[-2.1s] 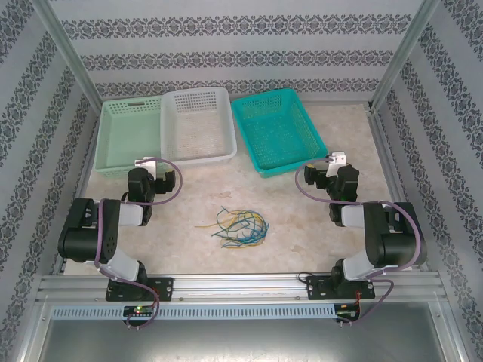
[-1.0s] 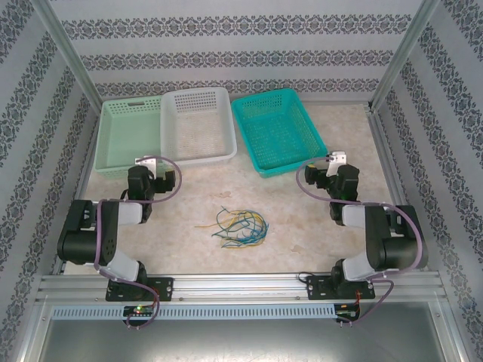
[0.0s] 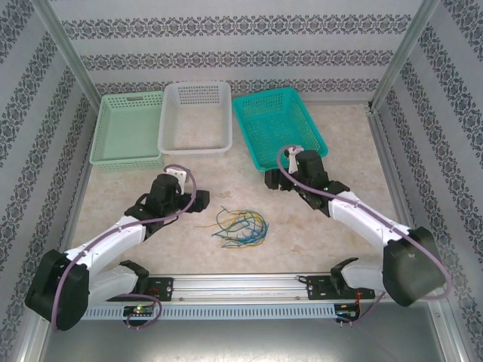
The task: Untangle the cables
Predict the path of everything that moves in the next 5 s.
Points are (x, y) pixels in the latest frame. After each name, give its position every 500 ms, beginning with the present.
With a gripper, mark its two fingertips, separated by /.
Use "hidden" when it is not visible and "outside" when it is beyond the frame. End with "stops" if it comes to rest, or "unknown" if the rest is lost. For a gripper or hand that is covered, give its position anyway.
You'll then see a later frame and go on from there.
tangle of blue, yellow and green cables: (241, 228) (241, 228) (241, 228) (243, 224) (244, 219) (251, 219) stops
green cable: (239, 225) (239, 225) (239, 225) (239, 219) (239, 212) (233, 205) (228, 198) (225, 190) (223, 184) (221, 179) (219, 174)
yellow cable: (244, 226) (244, 226) (244, 226) (245, 221) (245, 214) (250, 214) stops
robot's left gripper: (182, 190)/(206, 194) (206, 210)/(221, 218) (216, 212)/(223, 216) (220, 203)/(220, 203) (211, 190)/(211, 190) (197, 179)/(197, 179) (187, 177)/(187, 177) (191, 160)/(191, 160) (191, 154)/(191, 154) (187, 142)/(187, 142) (190, 144)/(190, 144)
robot's right gripper: (269, 174)/(288, 172) (268, 162)/(287, 163) (267, 168)/(286, 169) (247, 212)/(267, 204) (258, 212)/(260, 212) (270, 208)/(273, 208) (261, 209)/(281, 205) (261, 194)/(279, 190) (251, 196)/(269, 191) (244, 199)/(258, 194) (244, 200)/(248, 199)

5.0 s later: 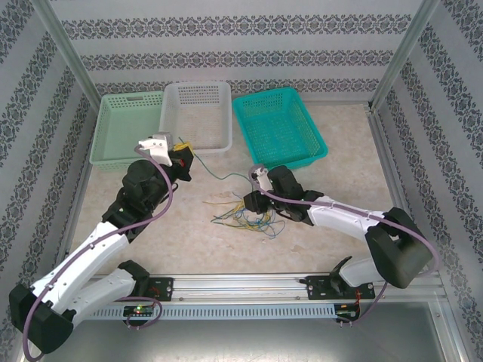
green cable: (219, 174) (214, 168) (208, 165) (199, 156) (202, 127) (208, 95) (203, 108) (197, 119) (204, 124) stops
robot's left gripper: (190, 144)/(190, 144) (181, 146)/(181, 146) (171, 146)/(171, 146) (159, 132)/(159, 132) (159, 83)/(159, 83) (169, 57)/(169, 57) (167, 70)/(167, 70) (167, 75)/(167, 75) (173, 88)/(188, 95) (149, 90)/(172, 95) (160, 129)/(176, 129)
robot's right gripper: (244, 200)/(248, 199) (262, 184)/(263, 183) (262, 177)/(262, 176) (246, 185)/(251, 179) (233, 165)/(257, 155) (243, 154)/(266, 150) (259, 149)/(280, 150) (258, 151)/(280, 151) (253, 148)/(273, 148) (249, 153)/(267, 151) (256, 155)/(270, 154)

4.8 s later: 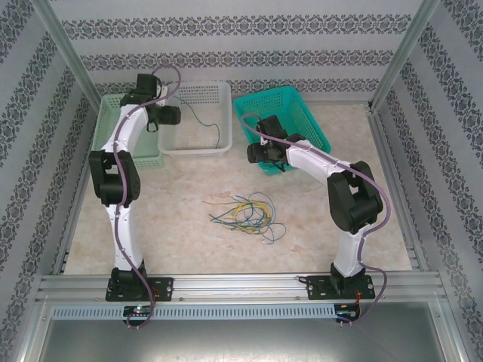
light green basket: (130, 130) (132, 130) (155, 134) (172, 138) (162, 139) stops
white basket: (196, 118) (197, 118) (220, 125) (237, 130) (231, 132) stops
teal basket: (281, 129) (285, 127) (309, 134) (325, 139) stops
tangle of blue, yellow and green cables: (250, 217) (250, 217) (250, 217) (250, 217) (250, 217) (250, 217) (250, 217) (250, 217) (248, 216) (244, 212) (240, 206)
green cable: (202, 121) (202, 121) (223, 128) (239, 134) (235, 136) stops
yellow cable: (250, 216) (250, 216) (250, 216) (250, 216) (250, 216) (250, 216) (250, 216) (250, 216) (250, 206) (249, 189) (246, 169)
robot's left gripper: (157, 117)/(175, 118) (162, 134)/(174, 134) (181, 145)/(188, 145) (199, 151)/(211, 152) (191, 131)/(216, 131) (203, 189)/(225, 197) (224, 203)/(243, 213) (237, 207)/(241, 209) (240, 195)/(241, 195) (236, 183)/(237, 183) (229, 171)/(229, 171)
robot's right gripper: (254, 155)/(269, 153) (259, 156)/(269, 156) (274, 161)/(280, 161) (282, 161)/(296, 162) (274, 153)/(301, 152) (280, 168)/(302, 167) (283, 175)/(301, 175) (285, 178)/(302, 178) (262, 199)/(278, 195) (257, 206)/(268, 203) (264, 212)/(272, 211)

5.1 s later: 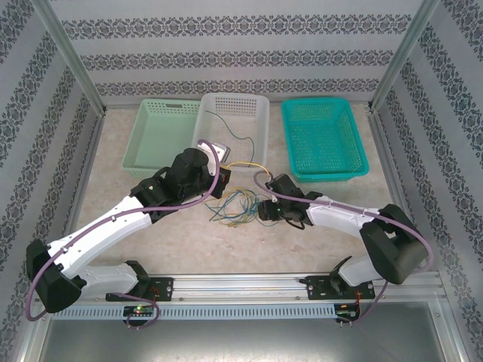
yellow cable: (245, 169) (245, 165) (240, 158) (233, 148) (229, 141) (226, 133) (226, 132) (226, 132) (237, 140) (271, 133) (312, 141)
robot's left gripper: (229, 171)/(229, 171) (229, 168)/(230, 168) (236, 158)/(236, 158) (228, 147)/(228, 147) (214, 142)/(214, 142) (211, 139)/(211, 139) (213, 139)/(213, 139) (212, 139)/(212, 139) (204, 136)/(209, 136) (177, 136)/(205, 136) (204, 172)/(227, 179)
robot's right gripper: (262, 211)/(273, 210) (259, 197)/(278, 192) (245, 193)/(263, 184) (228, 186)/(243, 176) (226, 183)/(236, 176) (230, 180)/(248, 168) (221, 177)/(240, 161) (218, 170)/(234, 154) (211, 157)/(212, 157) (261, 103)/(261, 103) (313, 108)/(313, 108)

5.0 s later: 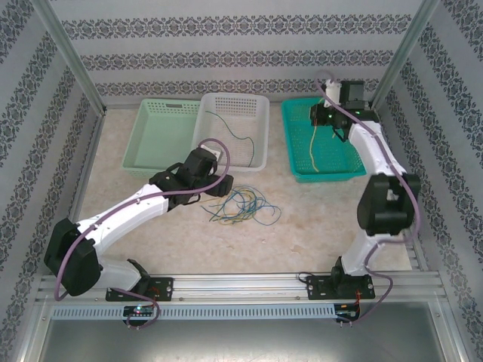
tangle of blue, yellow and green cables: (240, 206) (240, 206) (240, 206) (240, 206) (240, 206) (241, 205) (241, 202) (241, 202) (242, 202) (242, 199) (241, 195)
yellow cable: (315, 142) (321, 141) (322, 136) stops
robot's left gripper: (205, 173)/(227, 180) (201, 182)/(223, 190) (206, 190)/(223, 199) (212, 196)/(225, 203) (219, 196)/(226, 200) (223, 197)/(223, 197) (222, 191)/(222, 191) (215, 191)/(225, 197) (218, 197)/(229, 203) (224, 197)/(225, 197) (221, 178)/(221, 178)
robot's right gripper: (312, 112)/(312, 112) (301, 128)/(321, 130) (298, 131)/(321, 134) (285, 143)/(307, 145) (284, 148)/(305, 151) (282, 147)/(303, 148) (277, 155)/(297, 155) (264, 164)/(285, 162) (264, 164)/(285, 162) (265, 164)/(286, 161) (262, 172)/(283, 169)

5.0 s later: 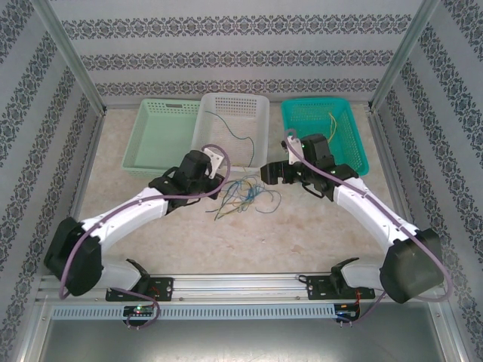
tangle of blue, yellow and green cables: (241, 195) (234, 193) (226, 200) (227, 194) (227, 195) (228, 199) (228, 195) (232, 197) (233, 198) (231, 197) (229, 196)
robot's left gripper: (221, 179)/(221, 179) (218, 173)/(218, 173) (219, 174)/(219, 174) (211, 168)/(211, 168) (210, 168)/(210, 168) (216, 173)/(216, 173) (213, 170)/(213, 170) (193, 152)/(193, 152) (182, 145)/(182, 145) (184, 146)/(184, 146) (194, 159)/(195, 159)
robot's right gripper: (262, 172)/(283, 169) (246, 190)/(265, 183) (233, 202)/(246, 196) (250, 198)/(250, 197) (263, 197)/(273, 195) (246, 191)/(262, 181) (243, 183)/(243, 183) (258, 203)/(258, 203) (264, 207)/(265, 207) (257, 200)/(271, 194) (243, 186)/(260, 174)

